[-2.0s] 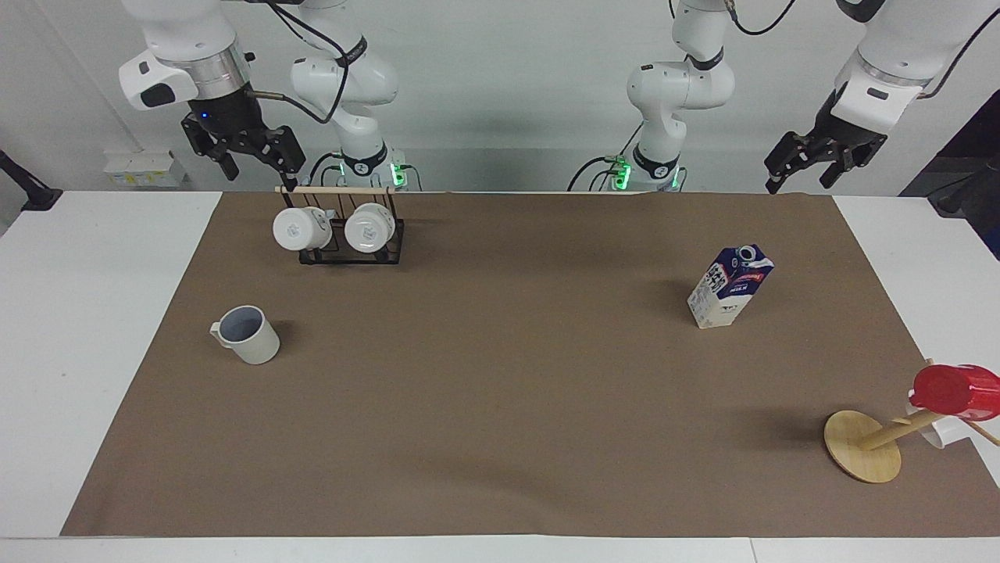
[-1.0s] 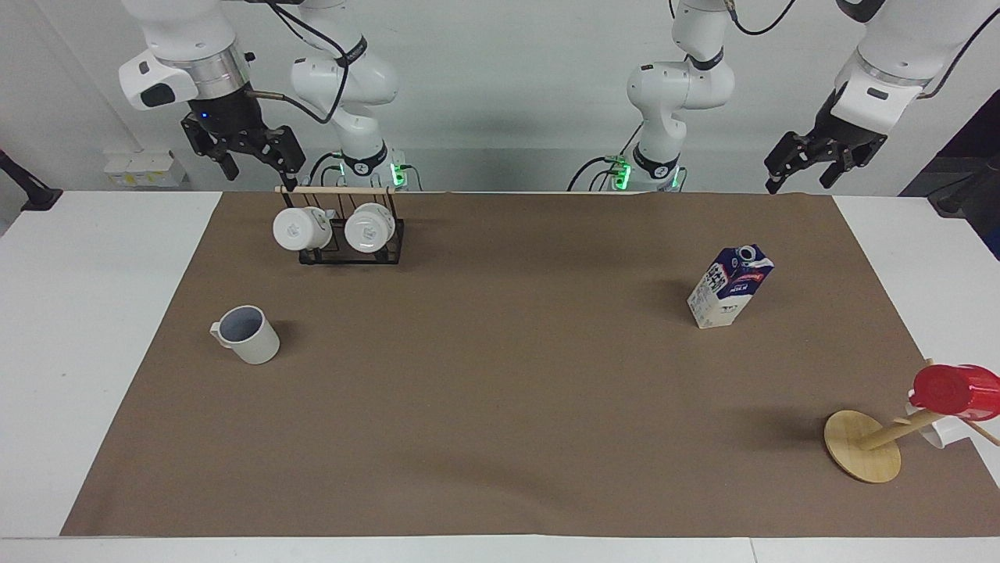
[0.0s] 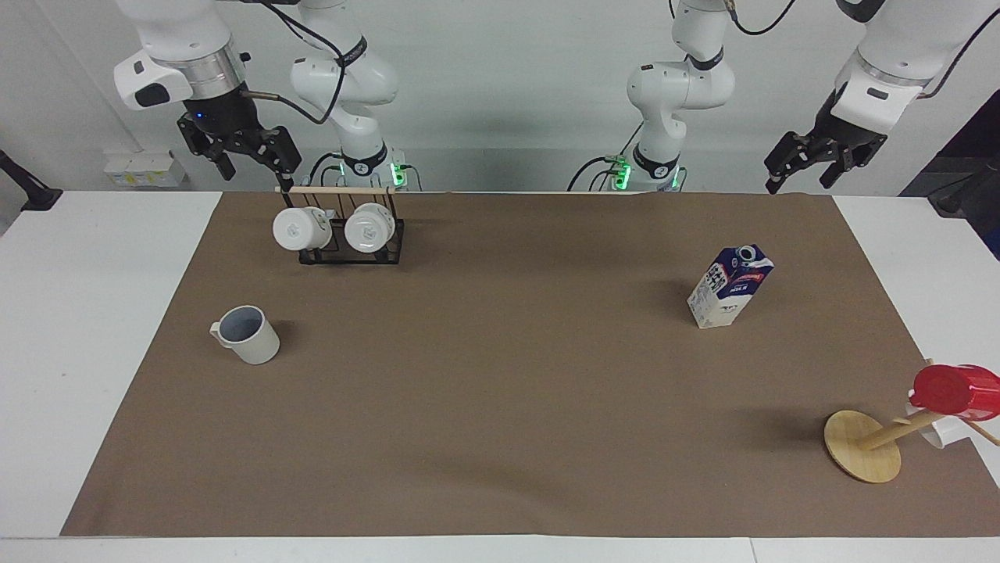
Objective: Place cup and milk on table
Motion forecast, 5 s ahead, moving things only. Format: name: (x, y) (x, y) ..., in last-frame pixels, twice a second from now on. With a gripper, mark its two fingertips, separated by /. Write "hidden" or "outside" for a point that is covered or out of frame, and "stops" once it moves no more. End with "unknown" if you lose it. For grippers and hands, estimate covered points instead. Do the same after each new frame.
robot's right gripper: (232, 176)/(286, 187) (231, 176)/(285, 187) (231, 176)/(285, 187) (231, 176)/(285, 187) (223, 183)/(277, 194) (216, 210)/(270, 220) (205, 250)/(258, 258) (221, 270)/(269, 278) (234, 279)/(280, 286) (235, 299)/(281, 303) (243, 323)/(288, 326)

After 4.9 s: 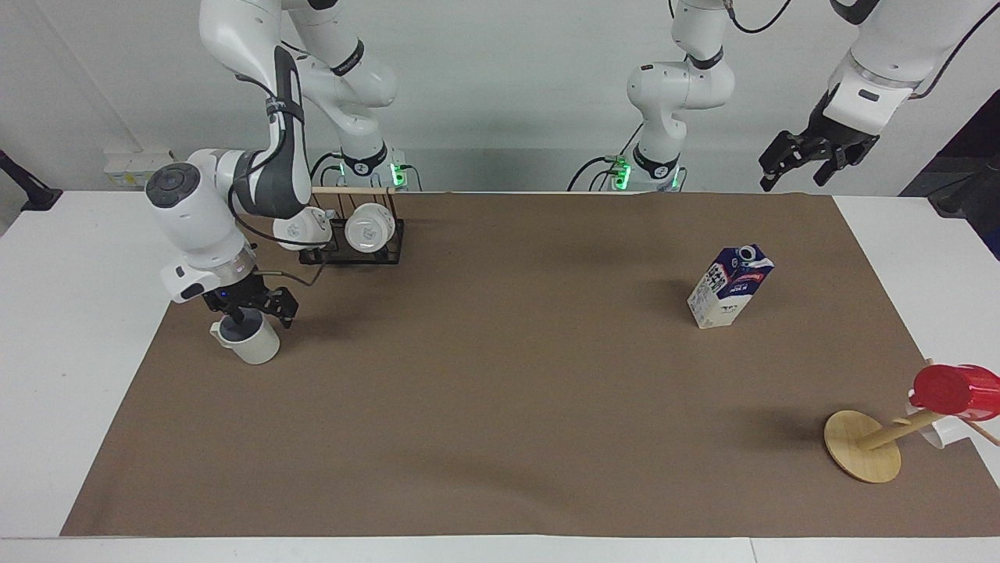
white mug with dark interior: (247, 335) (247, 335) (245, 333) (248, 326) (282, 314) (378, 298) (460, 282) (519, 280) (531, 293) stops
robot's left gripper: (767, 187)/(817, 182) (766, 186)/(816, 180) (756, 199)/(803, 193) (739, 224)/(784, 219) (733, 236)/(777, 231) (723, 255)/(766, 250) (722, 260)/(765, 257) (722, 267)/(764, 266) (728, 271)/(756, 270) stops
robot's right gripper: (242, 321)/(287, 325) (247, 327)/(287, 328) (262, 328)/(266, 328) (260, 321)/(262, 321) (299, 305)/(301, 306) (402, 288)/(404, 288) (484, 271)/(486, 271) (544, 276)/(546, 276) (555, 288)/(556, 288) (552, 294)/(555, 295) (543, 290)/(574, 293)

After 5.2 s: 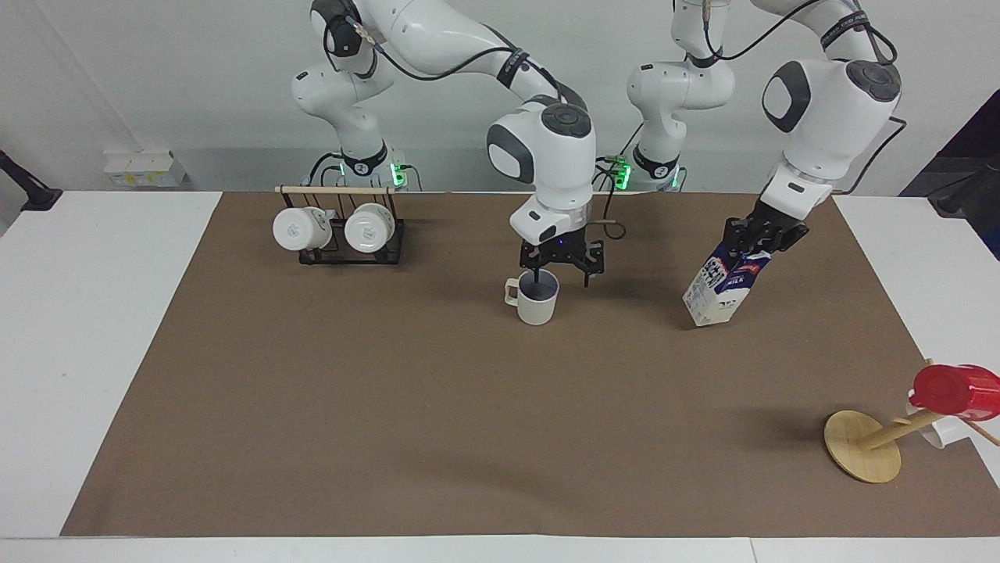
blue and white milk carton: (725, 283) (642, 276) (596, 262) (595, 272) (594, 277) stops
robot's left gripper: (730, 264)/(752, 264) (646, 257)/(668, 256) (592, 242)/(614, 242) (592, 257)/(613, 256) (592, 264)/(613, 263) (584, 262)/(624, 260) (594, 235)/(640, 233) (668, 228)/(717, 226) (714, 216)/(763, 211) (743, 211)/(793, 205) (763, 212)/(812, 204)
robot's right gripper: (538, 281)/(582, 284) (443, 249)/(493, 258) (302, 234)/(356, 243) (243, 226)/(298, 236) (245, 185)/(301, 193) stops

